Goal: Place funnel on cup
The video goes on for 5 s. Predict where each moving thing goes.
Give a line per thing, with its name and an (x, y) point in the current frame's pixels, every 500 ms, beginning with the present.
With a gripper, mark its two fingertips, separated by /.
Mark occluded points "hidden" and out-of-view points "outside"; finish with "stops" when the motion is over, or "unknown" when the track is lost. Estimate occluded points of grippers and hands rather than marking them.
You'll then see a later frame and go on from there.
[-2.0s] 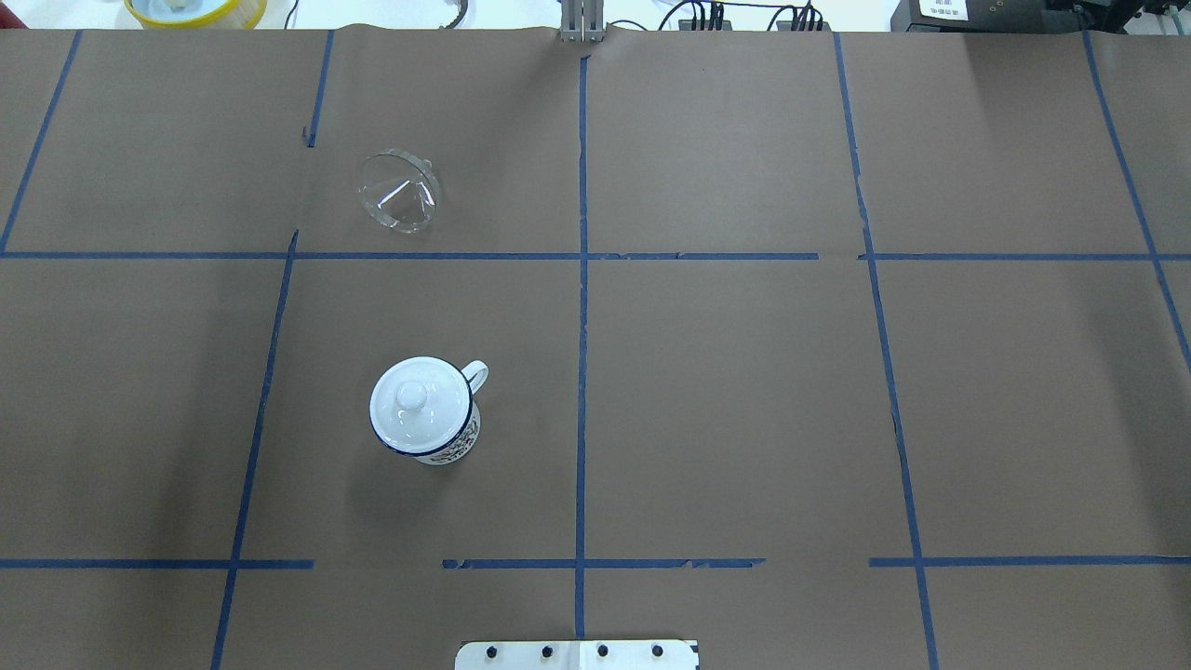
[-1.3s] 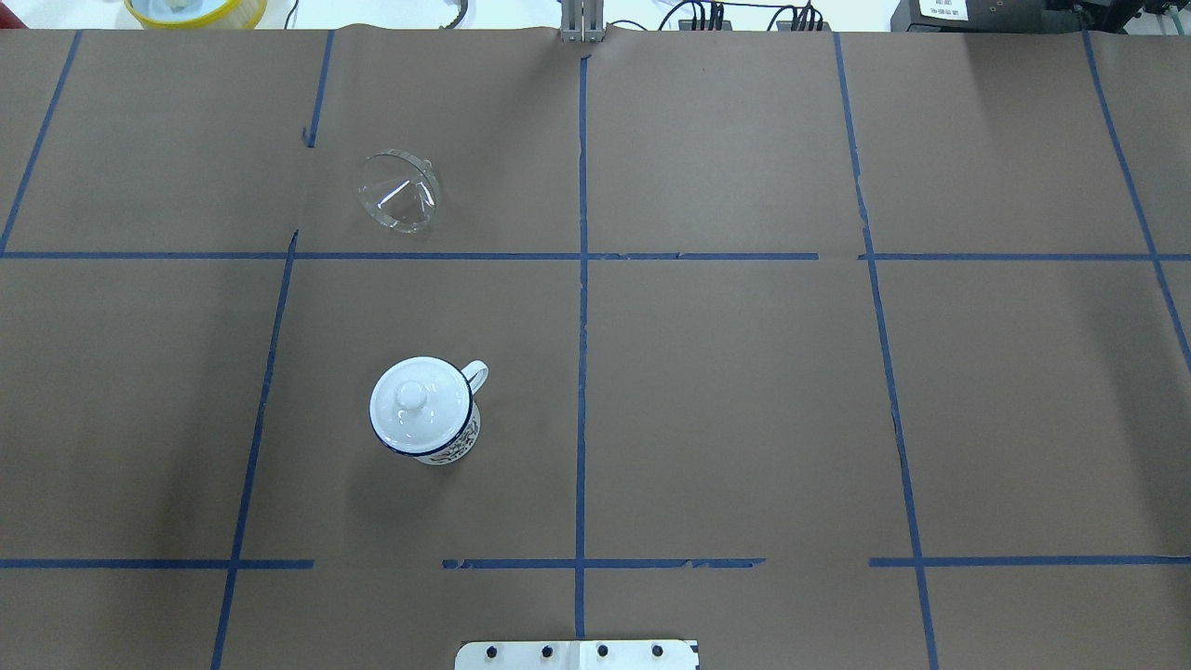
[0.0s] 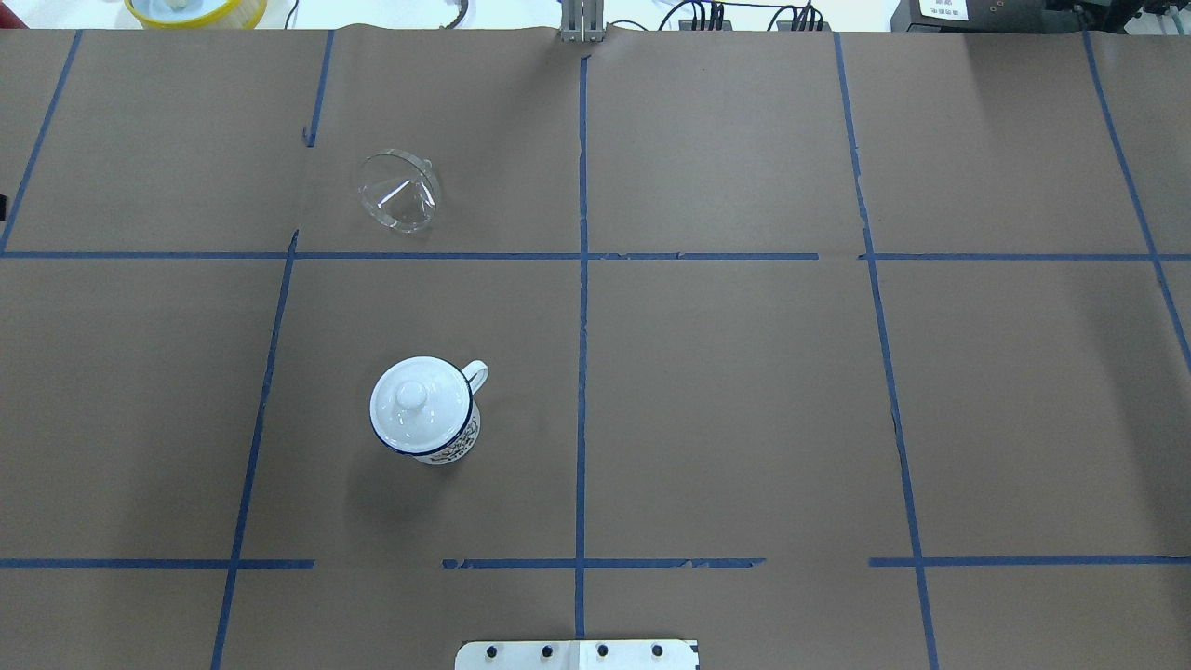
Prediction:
white round lid with knob: (419, 404) (419, 404) (419, 404) (419, 404) (419, 404) (419, 404) (419, 404) (412, 396) (365, 339) (309, 289) (302, 292)
robot's left gripper: outside/(34, 218) (153, 287)/(242, 271) (294, 324)/(380, 314) (344, 356)/(427, 352) (364, 389)/(439, 388) (384, 389)/(446, 389) (391, 390)/(443, 390) (398, 391)/(436, 391) (375, 359)/(408, 358) (280, 270)/(315, 275) (288, 275)/(317, 280)

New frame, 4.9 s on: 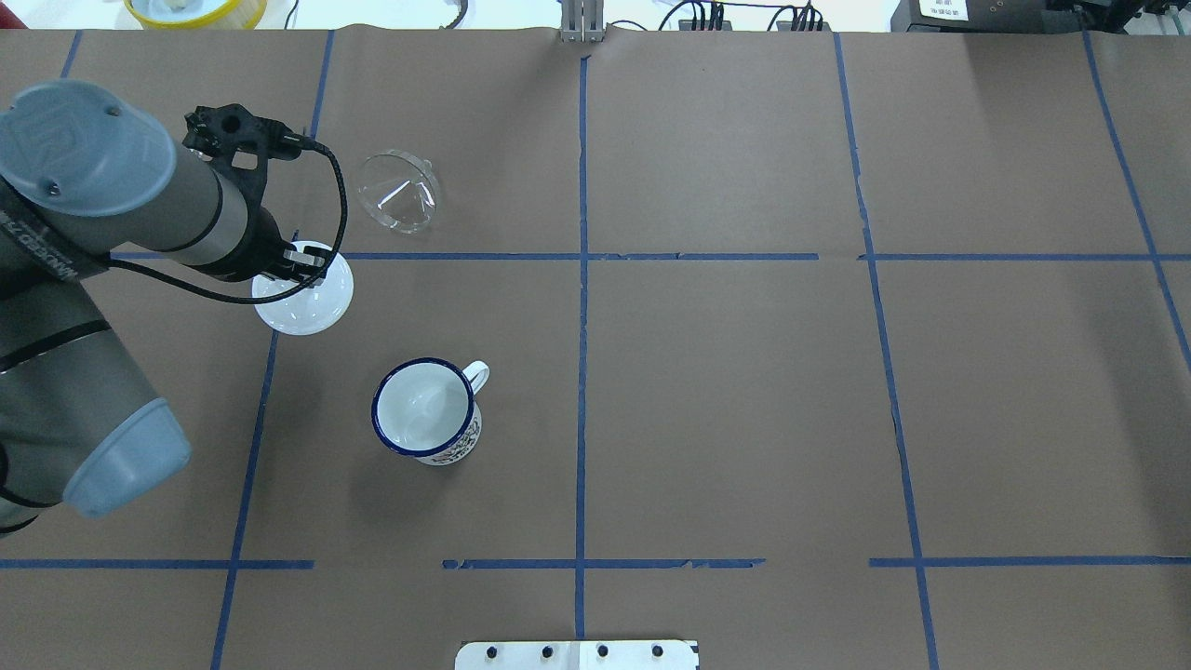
white round lid with knob: (301, 289) (305, 302) (307, 326) (314, 337) stops
clear funnel: (400, 192) (400, 192) (400, 192) (400, 192) (400, 192) (400, 192) (400, 192) (400, 192) (400, 192) (395, 193) (368, 171)
robot's left gripper: (280, 272)/(311, 278) (285, 294)/(312, 298) (289, 312)/(316, 315) (286, 324)/(327, 330) (281, 298)/(352, 300) (337, 238)/(398, 198) (382, 190)/(421, 135) (390, 190)/(426, 136) (398, 184)/(428, 141) (416, 162)/(421, 155) (410, 119)/(414, 113)

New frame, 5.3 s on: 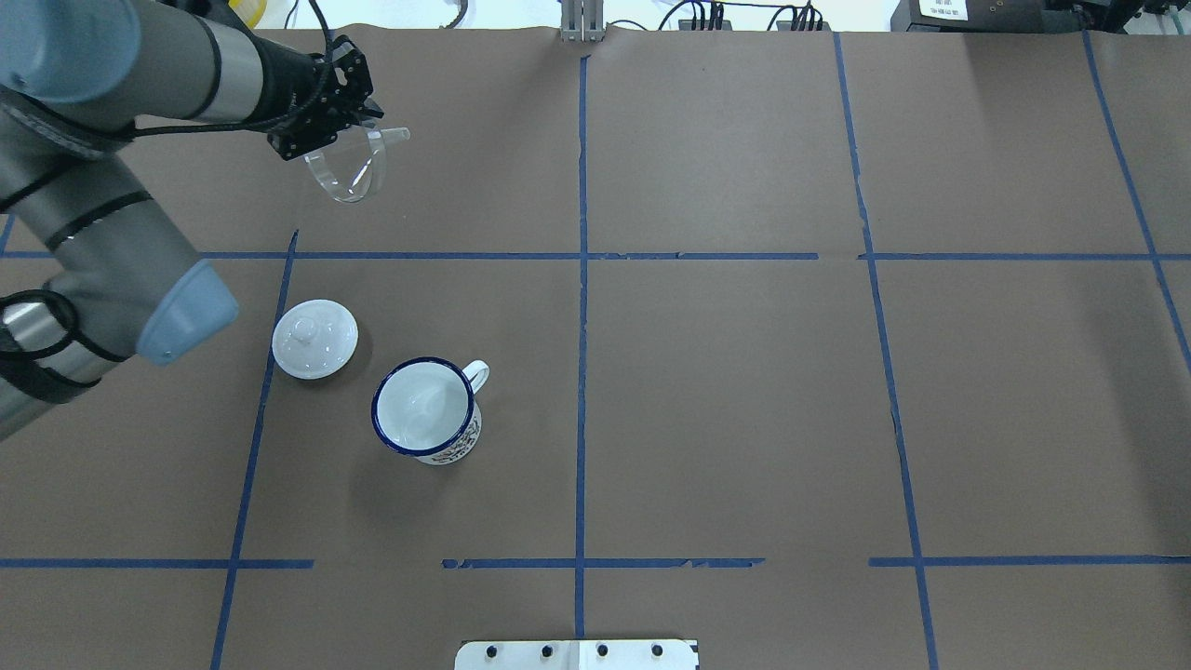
clear funnel: (350, 156) (287, 205) (344, 337) (369, 361) (394, 385) (415, 406) stops
robot's left gripper: (373, 118)/(378, 111) (319, 164)/(327, 158) (394, 307)/(404, 304) (428, 367)/(437, 365) (437, 390)/(446, 389) (429, 395)/(474, 394) (426, 369)/(510, 368) (323, 205)/(414, 206) (36, 100)/(125, 115) outside outside

